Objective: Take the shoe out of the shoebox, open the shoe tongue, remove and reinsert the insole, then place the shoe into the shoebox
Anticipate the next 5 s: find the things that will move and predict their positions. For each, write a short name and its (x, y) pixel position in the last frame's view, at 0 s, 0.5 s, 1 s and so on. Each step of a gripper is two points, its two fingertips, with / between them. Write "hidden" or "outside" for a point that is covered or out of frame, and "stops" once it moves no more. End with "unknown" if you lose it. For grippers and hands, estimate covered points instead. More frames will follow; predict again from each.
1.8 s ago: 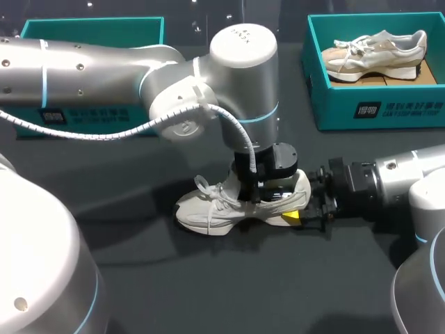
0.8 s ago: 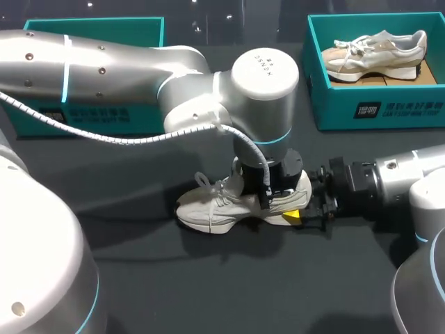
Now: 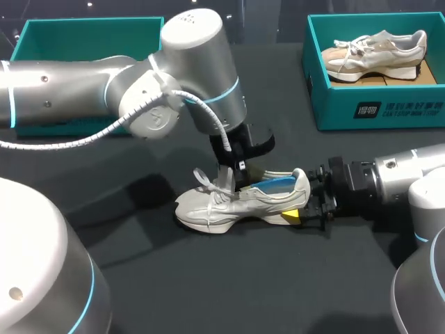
blue and black insole: (247, 195) (246, 191) (249, 186) (263, 183) (266, 182) (266, 182) (268, 181) (275, 175) (285, 166) (286, 151) (287, 123)
robot's left gripper: (247, 190)/(247, 191) (246, 185)/(246, 186) (253, 178)/(253, 179) (274, 170)/(275, 172) (277, 165)/(280, 180) (278, 168)/(282, 183) (282, 171)/(286, 186) (293, 171)/(293, 173) (301, 160)/(301, 162) (315, 139)/(315, 141) (306, 113)/(306, 115)

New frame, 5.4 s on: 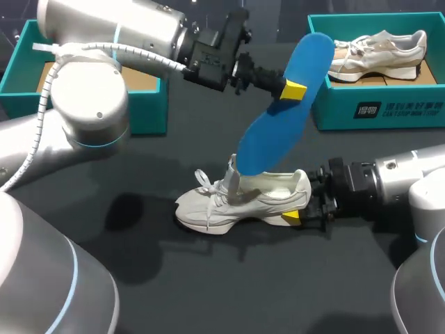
blue and black insole: (283, 109) (275, 111) (267, 113) (257, 123) (251, 138) (250, 144) stops
robot's left gripper: (304, 91)/(304, 92) (281, 88)/(281, 89) (287, 85)/(287, 87) (273, 101)/(274, 102) (267, 115)/(267, 116) (265, 120)/(265, 121) stops
robot's right gripper: (283, 217)/(280, 190) (283, 217)/(280, 190) (283, 217)/(280, 190) (283, 217)/(280, 190) (283, 217)/(280, 190) (283, 217)/(281, 191) (294, 220)/(293, 189) (317, 222)/(310, 193) (316, 214)/(312, 185) (318, 213)/(317, 182) (301, 208)/(303, 175)

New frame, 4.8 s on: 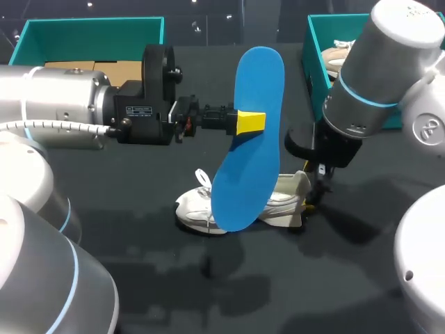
white sneaker: (244, 202) (244, 202) (244, 202) (244, 202) (244, 202) (244, 202) (244, 203) (244, 201) (242, 197) stops
robot's right gripper: (305, 208)/(307, 176) (298, 207)/(299, 174) (282, 197)/(281, 164) (267, 192)/(266, 160) (259, 192)/(258, 167) (260, 195)/(259, 180) (260, 192)/(260, 191) (260, 187)/(261, 186) (267, 184)/(267, 182) (260, 189)/(261, 188) (258, 187)/(260, 186)

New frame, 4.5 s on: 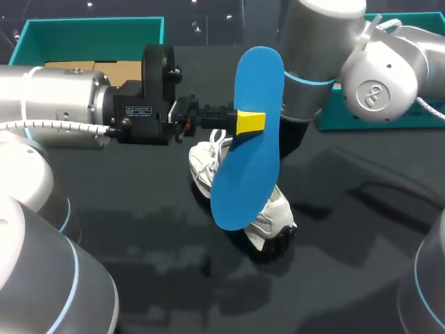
white sneaker: (241, 193) (241, 195) (241, 197) (240, 200) (238, 202) stops
robot's right gripper: (260, 189)/(261, 188) (258, 187)/(260, 186) (252, 197)/(253, 197) (251, 202)/(253, 202) (250, 206)/(252, 206) (247, 208)/(255, 207) (238, 196)/(268, 198) (252, 185)/(277, 190) (276, 165)/(289, 177) (277, 148)/(284, 171) (275, 145)/(280, 169)

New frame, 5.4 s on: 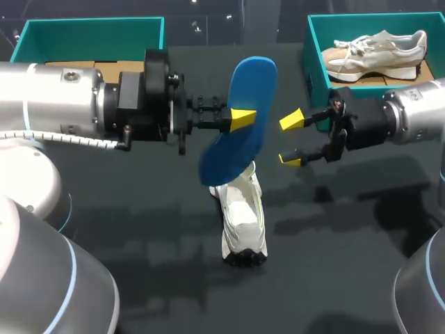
blue and black insole: (241, 123) (245, 117) (238, 119) (229, 124) (228, 123) (227, 122) (230, 122) (236, 128) (238, 131) (244, 132) (246, 131)
robot's left gripper: (254, 114)/(255, 116) (259, 112)/(259, 115) (251, 123)/(251, 126) (241, 129)/(241, 132) (243, 130)/(243, 132) (238, 131)/(238, 133) (245, 127)/(245, 129) (248, 141)/(248, 142) (250, 142)/(250, 144) (257, 145)/(257, 147) (260, 148)/(259, 149)
robot's right gripper: (280, 128)/(279, 158) (280, 123)/(279, 154) (281, 108)/(278, 142) (279, 100)/(276, 135) (278, 99)/(275, 134) (272, 91)/(270, 127) (256, 97)/(255, 129) (249, 98)/(248, 128) (244, 110)/(244, 126) (239, 118)/(239, 128) (241, 124)/(241, 126)

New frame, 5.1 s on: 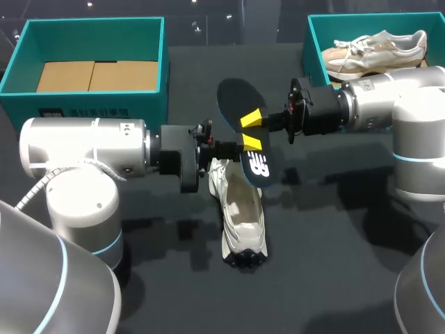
blue and black insole: (246, 131) (251, 136) (252, 141) (250, 150) stops
robot's left gripper: (260, 148)/(260, 150) (240, 129)/(235, 153) (219, 114)/(215, 147) (204, 92)/(191, 125) (210, 90)/(192, 122) (222, 78)/(196, 109) (226, 74)/(196, 104) (246, 63)/(206, 84) (257, 75)/(213, 86) (266, 83)/(221, 88) (270, 80)/(225, 84)
robot's right gripper: (241, 125)/(241, 126) (245, 130)/(245, 132) (245, 134)/(245, 136) (243, 143)/(243, 145) stops

